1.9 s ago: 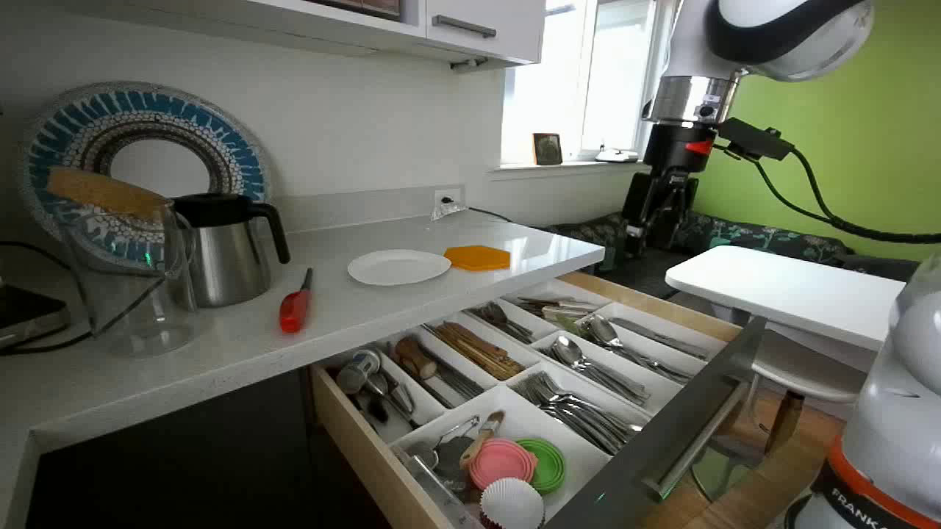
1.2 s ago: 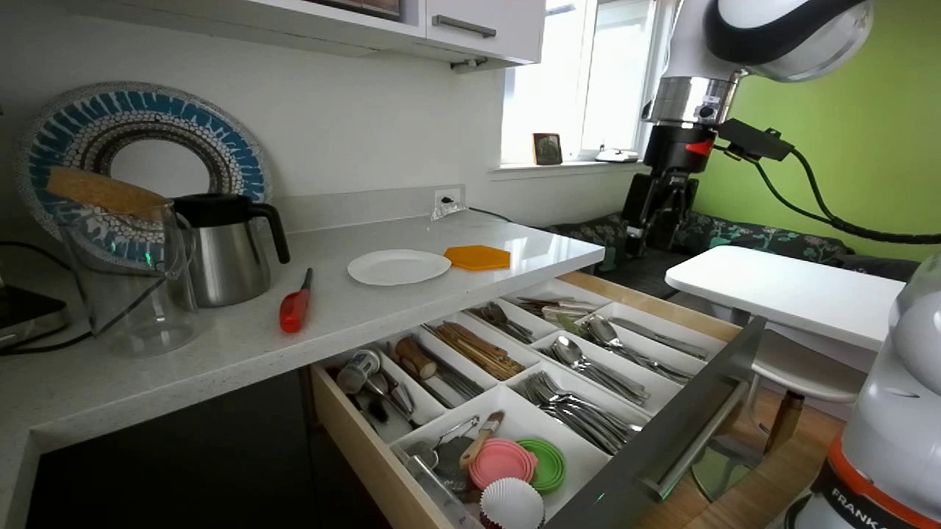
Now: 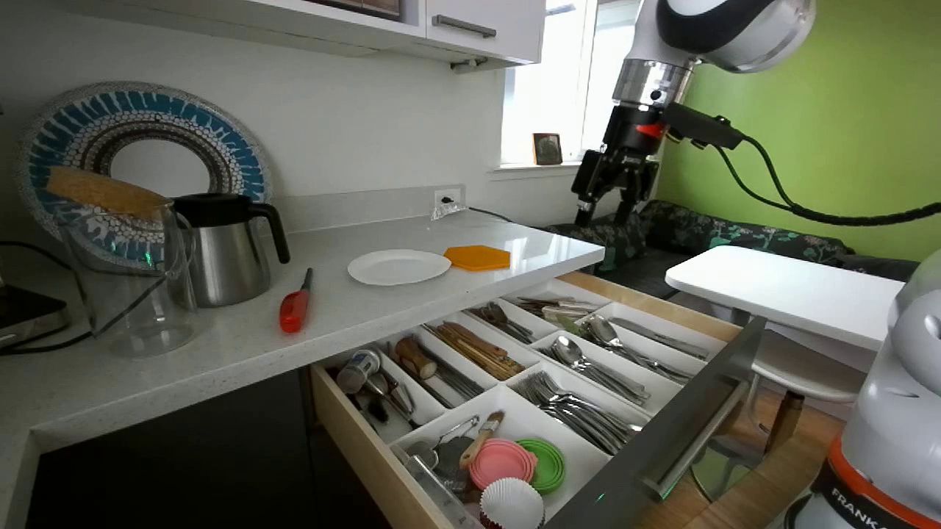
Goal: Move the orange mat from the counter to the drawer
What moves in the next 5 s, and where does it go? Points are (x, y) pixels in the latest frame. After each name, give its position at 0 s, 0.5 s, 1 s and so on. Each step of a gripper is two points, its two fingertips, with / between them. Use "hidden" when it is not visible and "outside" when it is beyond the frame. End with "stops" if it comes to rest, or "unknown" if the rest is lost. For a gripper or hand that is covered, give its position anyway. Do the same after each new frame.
gripper: (616, 227)/(582, 229) (561, 232)/(521, 232) (533, 226)/(493, 222) (539, 231)/(502, 224) (540, 249)/(506, 241) (539, 251)/(505, 242) (523, 258)/(489, 248) (514, 263)/(482, 251) (509, 265)/(478, 250) (500, 258)/(471, 239) (496, 257)/(468, 237)

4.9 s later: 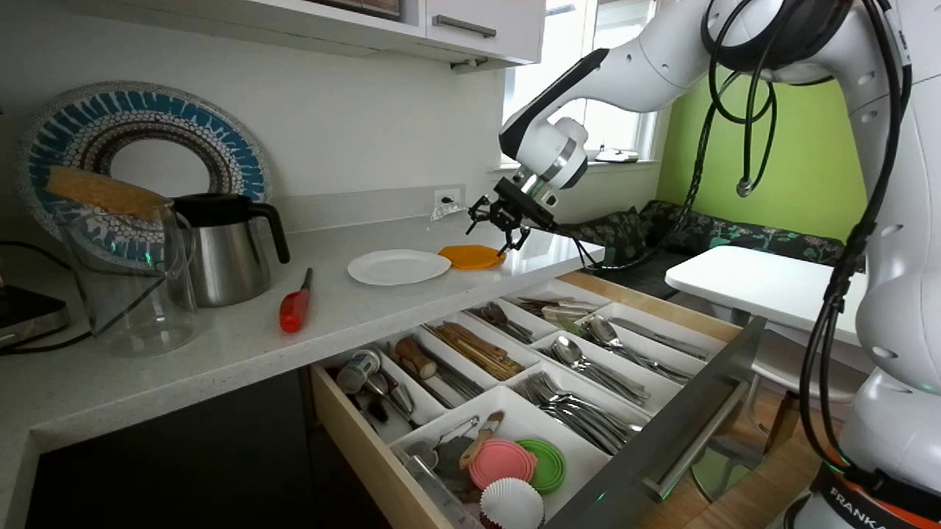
gripper: (496, 257)/(469, 236) (496, 259)/(468, 239) (507, 262)/(476, 248) (511, 265)/(479, 253) (506, 269)/(477, 259) (502, 267)/(476, 259) (483, 260)/(476, 258) (485, 258)/(475, 256) (499, 253)/(470, 252) (497, 257)/(464, 258) (492, 259)/(470, 260)

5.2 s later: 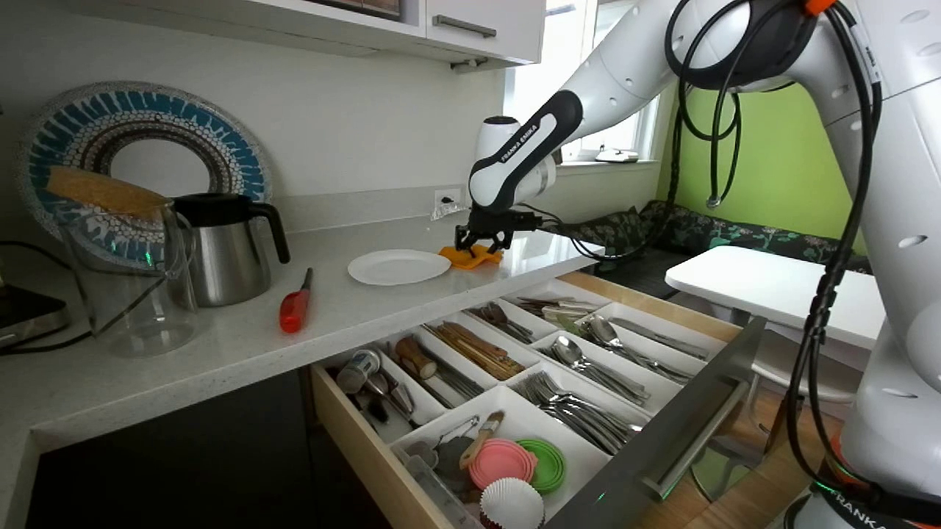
orange hexagonal mat: (470, 257) (473, 256) (488, 248) (535, 244) (548, 291) (545, 320) stops
gripper: (488, 260)/(473, 261) (481, 262)/(479, 262) (490, 249)/(490, 249) (531, 238)/(531, 238) (570, 240)/(570, 240) (586, 247)/(582, 246) (593, 244)/(568, 240) (595, 242)/(563, 237) (631, 282)/(593, 272) (655, 319)/(616, 304) (645, 321)/(607, 304)

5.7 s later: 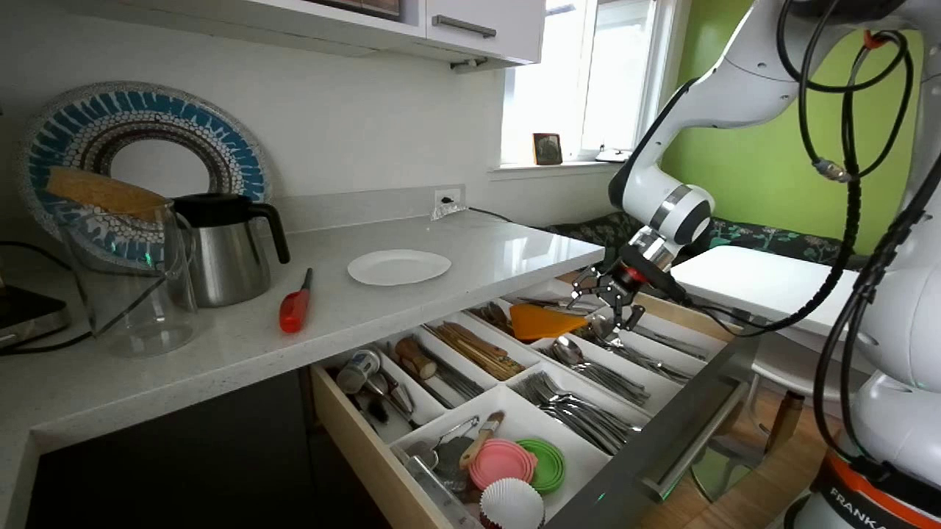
orange hexagonal mat: (545, 320) (543, 320) (541, 320) (551, 323) (569, 326) (582, 335) (554, 355) (512, 347) (517, 350) (498, 368) (478, 385)
gripper: (601, 338)/(569, 312) (590, 335)/(561, 308) (577, 328)/(564, 315) (573, 317)/(570, 315) (584, 304)/(582, 301) (595, 296)/(593, 293) (576, 303)/(574, 299) (538, 299)/(536, 295) (538, 302)/(535, 298) (515, 342)/(512, 338) (490, 348)/(489, 345)

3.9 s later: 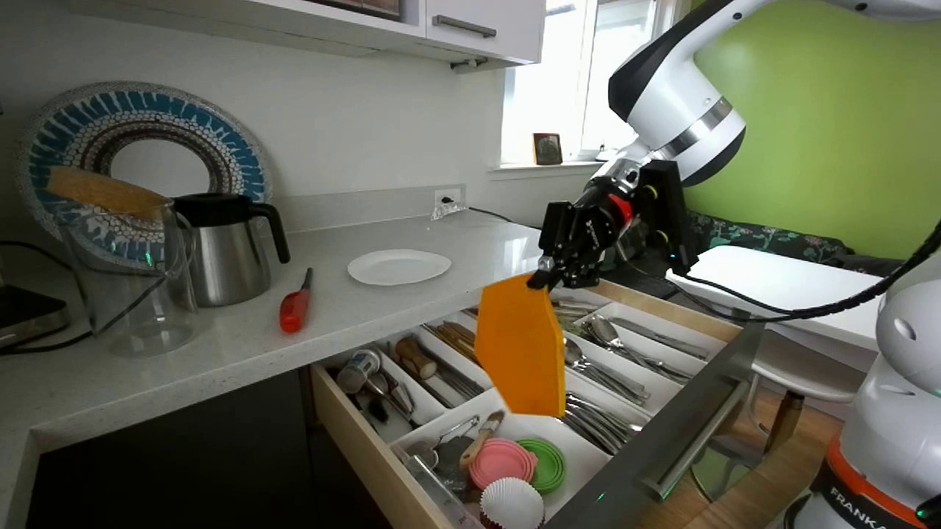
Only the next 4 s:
orange hexagonal mat: (522, 345) (503, 363) (483, 381) (464, 394) (451, 402) (463, 413) (487, 428) (509, 452) (516, 460)
gripper: (539, 298)/(537, 293) (522, 333)/(520, 329) (496, 348)/(494, 344) (478, 358)/(476, 354) (461, 353)/(460, 350) (483, 376)/(481, 372) (527, 382)/(524, 379) (564, 396)/(551, 388) (570, 355)/(545, 345)

